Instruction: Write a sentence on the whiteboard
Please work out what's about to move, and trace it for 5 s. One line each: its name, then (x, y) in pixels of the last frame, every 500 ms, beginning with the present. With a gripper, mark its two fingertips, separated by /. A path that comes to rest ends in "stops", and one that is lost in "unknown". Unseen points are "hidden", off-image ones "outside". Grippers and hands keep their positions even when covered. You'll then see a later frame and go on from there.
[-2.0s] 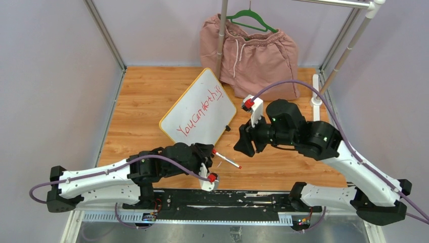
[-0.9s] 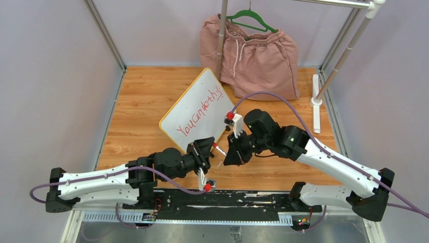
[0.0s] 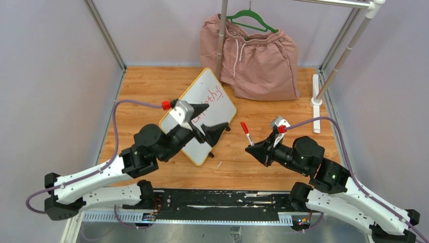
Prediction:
red-capped marker: (249, 136) (247, 135) (245, 134) (244, 134) (243, 133) (242, 136) (240, 141) (239, 141) (239, 137) (256, 136) (264, 138)
robot's left gripper: (209, 104)/(228, 121) (241, 112)/(245, 114) (242, 114)/(245, 115) (241, 117)/(243, 117) (241, 116)/(242, 116) (242, 116)/(242, 117) (240, 125)/(241, 125) (238, 125)/(239, 126) (227, 126)/(236, 133) (187, 116)/(206, 119) (158, 114)/(181, 118)
robot's right gripper: (246, 147)/(247, 146) (242, 142)/(243, 141) (239, 140)/(239, 139) (238, 139)/(239, 138) (237, 138)/(238, 138) (237, 138)/(238, 137) (232, 143)/(237, 137) (235, 143)/(236, 141) (235, 140)/(236, 138) (248, 136)/(250, 135) (268, 141)/(270, 141)

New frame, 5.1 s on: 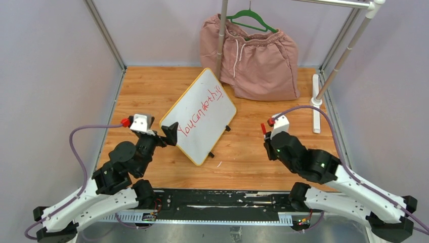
red-capped marker: (265, 138) (269, 137) (261, 143) (261, 146) stops
robot's left gripper: (154, 117)/(177, 121) (140, 121)/(163, 123) (144, 122)/(166, 125) (145, 122)/(167, 125) (144, 122)/(167, 125) (145, 122)/(167, 126) (149, 122)/(171, 126) (148, 126)/(168, 120) (151, 121)/(171, 115) (139, 106)/(164, 107) (133, 103)/(159, 105)
robot's right gripper: (266, 143)/(267, 142) (267, 138)/(268, 138) (260, 146)/(262, 146) (260, 149)/(262, 149) (259, 148)/(262, 148) (259, 148)/(262, 148) (260, 147)/(265, 148) (265, 141)/(270, 141) (261, 116)/(270, 116) (298, 98)/(316, 101) (306, 115)/(326, 116)

